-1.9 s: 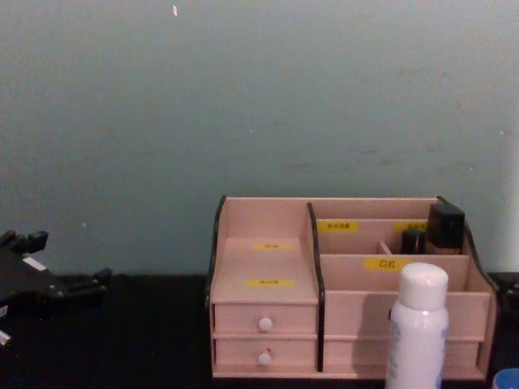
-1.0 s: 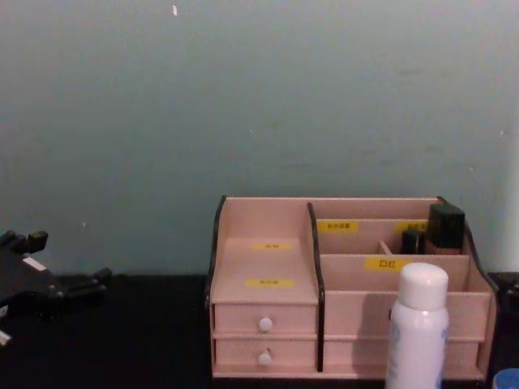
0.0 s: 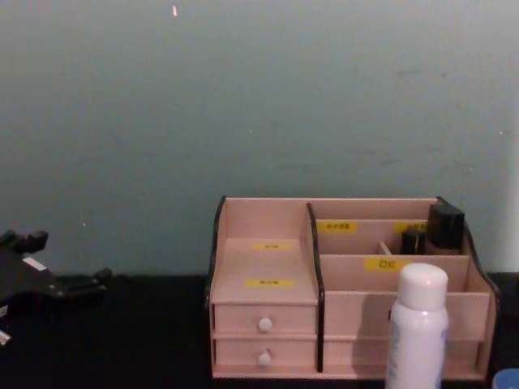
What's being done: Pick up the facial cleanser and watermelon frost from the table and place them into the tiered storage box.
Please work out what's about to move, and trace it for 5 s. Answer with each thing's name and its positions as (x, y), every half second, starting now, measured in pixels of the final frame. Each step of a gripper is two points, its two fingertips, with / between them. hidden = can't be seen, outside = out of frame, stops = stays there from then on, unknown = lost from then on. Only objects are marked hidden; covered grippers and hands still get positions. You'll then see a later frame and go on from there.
white spray bottle: (418, 344) (418, 344) (418, 344) (418, 344) (418, 344) (418, 344) (418, 344) (418, 342) (421, 313) (420, 238) (402, 210)
right gripper: outside (473, 344)/(517, 306) (442, 352)/(486, 311) (411, 359)/(455, 316) (393, 362)/(436, 319) (390, 361)/(432, 319) (393, 357)/(429, 322) (396, 349)/(428, 323) (400, 318)/(433, 293) (399, 237)/(436, 217) (382, 209)/(416, 193)

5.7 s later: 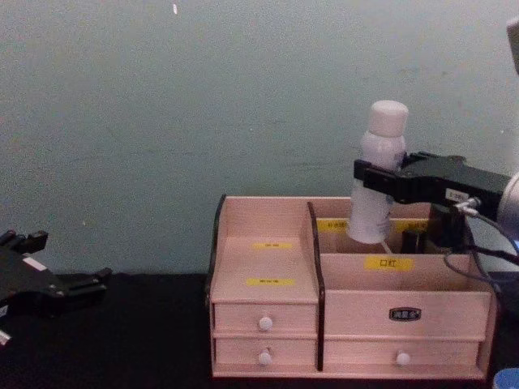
white spray bottle: (378, 172) (369, 186) (365, 207) (362, 224) (364, 223) (365, 229) stops
right gripper: (358, 169)/(388, 159) (349, 182)/(377, 170) (345, 206)/(373, 192) (343, 223)/(371, 208) (345, 222)/(372, 207) (337, 226)/(379, 203) (390, 219)/(435, 195) (443, 211)/(491, 188) outside outside (507, 383)/(517, 344)

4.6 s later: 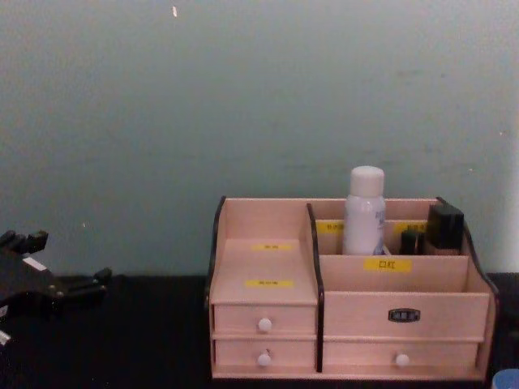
clear jar with blue lid: (511, 387) (511, 387) (511, 387) (511, 387) (511, 387) (511, 387) (509, 387) (490, 362) (438, 308) (383, 276) (340, 263)
right gripper: outside (507, 383)/(517, 344) outside outside outside outside outside (487, 353)/(508, 327) (434, 293)/(445, 265) (379, 259)/(387, 231) (334, 245)/(352, 220)

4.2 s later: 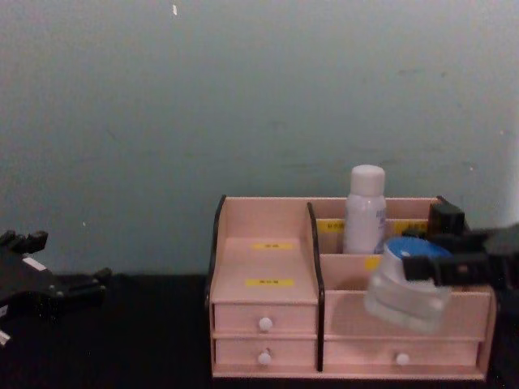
clear jar with blue lid: (410, 284) (366, 271) (323, 257) (287, 247) (281, 247) (276, 248) (272, 250) (272, 254) stops
right gripper: (406, 268)/(408, 238) (361, 253)/(373, 227) (316, 239)/(338, 215) (279, 227)/(309, 206) (274, 229)/(304, 209) (268, 231)/(298, 212) (264, 233)/(295, 214) (262, 234)/(299, 213) (261, 235)/(301, 212) outside outside

